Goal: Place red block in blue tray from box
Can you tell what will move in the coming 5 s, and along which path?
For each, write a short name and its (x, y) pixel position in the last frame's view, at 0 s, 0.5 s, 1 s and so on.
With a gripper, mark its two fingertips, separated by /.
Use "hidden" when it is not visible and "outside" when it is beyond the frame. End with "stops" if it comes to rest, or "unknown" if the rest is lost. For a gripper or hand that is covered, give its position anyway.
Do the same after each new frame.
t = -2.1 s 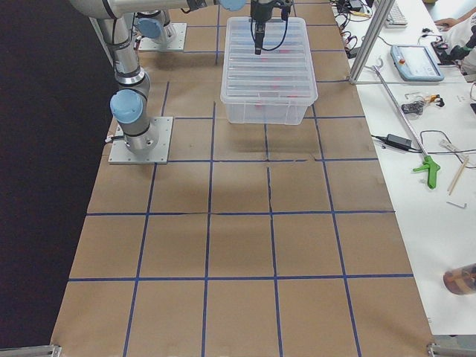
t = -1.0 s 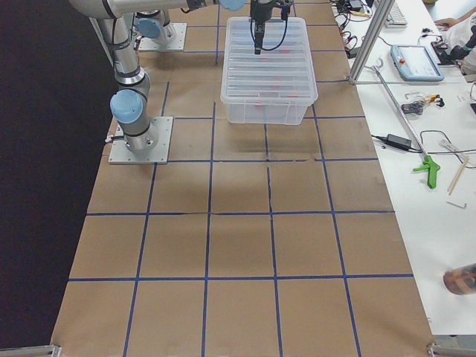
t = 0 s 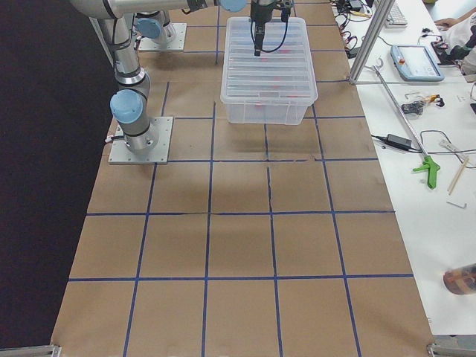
clear plastic box lid: (269, 60) (269, 60) (269, 60) (269, 60) (269, 61) (270, 62) (271, 65) (271, 70) (271, 75) (271, 79) (271, 83)
robot's right gripper: (258, 41)/(257, 56) (261, 51)/(260, 66) (261, 71)/(260, 87) (260, 85)/(260, 101) (259, 93)/(258, 110) (258, 101)/(256, 117) (260, 107)/(260, 124) (260, 115)/(260, 132) (259, 120)/(260, 137) (259, 123)/(262, 140) (260, 127)/(264, 144)

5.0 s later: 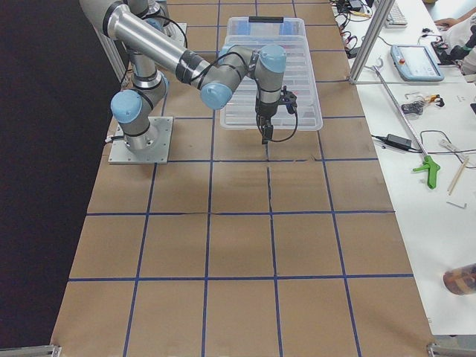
clear plastic box lid: (271, 83) (270, 88) (270, 94) stops
robot's left gripper: outside outside outside outside (268, 5)/(250, 5) (270, 23)/(253, 22) (270, 42)/(254, 40) (270, 54)/(254, 52) (268, 59)/(254, 57) (266, 59)/(258, 58) (264, 42)/(258, 42)
robot's right gripper: (260, 127)/(264, 143) (260, 134)/(265, 151) (259, 140)/(263, 158) (259, 141)/(264, 158) (266, 116)/(267, 133) (267, 73)/(266, 90) (262, 50)/(261, 65) (257, 39)/(255, 53) stops

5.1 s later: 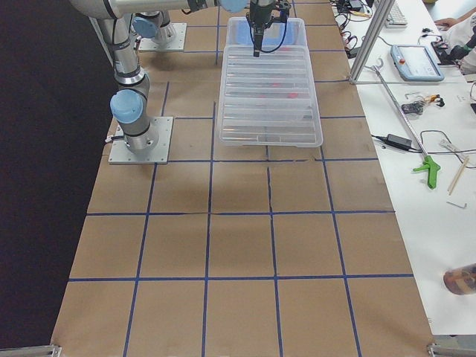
robot's left gripper: (262, 35)/(256, 35) (260, 14)/(254, 13) (262, 3)/(256, 2) (263, 11)/(257, 10) (262, 24)/(257, 24) (264, 28)/(255, 26) (267, 19)/(253, 17) outside outside outside outside
robot's right gripper: (257, 42)/(256, 56) (257, 42)/(256, 56) (257, 42)/(256, 57) (257, 43)/(256, 57) (259, 45)/(258, 60) (265, 60)/(266, 76) (269, 83)/(271, 101) (273, 118)/(276, 138) (271, 146)/(271, 167) (262, 157)/(261, 177) (255, 157)/(254, 177)

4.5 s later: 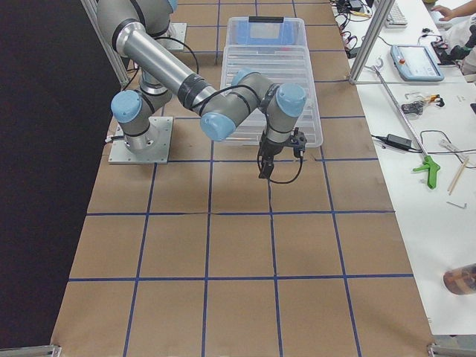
clear plastic box lid: (270, 96) (270, 96) (270, 96) (270, 93) (270, 90) (270, 82) (269, 76) (269, 70) (269, 65) (269, 60) (269, 60)
robot's right gripper: (262, 156)/(261, 177) (256, 157)/(254, 178) (254, 153)/(253, 173) (256, 147)/(256, 167) (257, 141)/(256, 160) (259, 130)/(259, 149) (260, 122)/(259, 141) (261, 116)/(260, 134) (261, 108)/(261, 126) (262, 103)/(262, 121) (264, 98)/(264, 115)

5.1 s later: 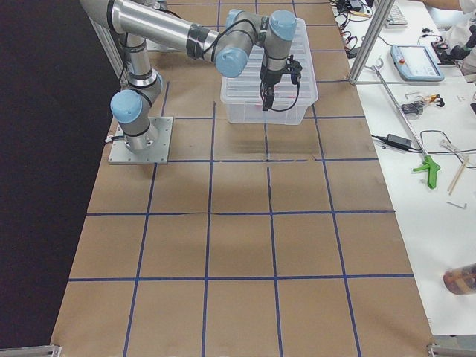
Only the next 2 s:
robot's right gripper: (264, 92)/(265, 110) (263, 62)/(263, 78) (257, 41)/(256, 56) (253, 43)/(251, 57) (253, 43)/(252, 57)

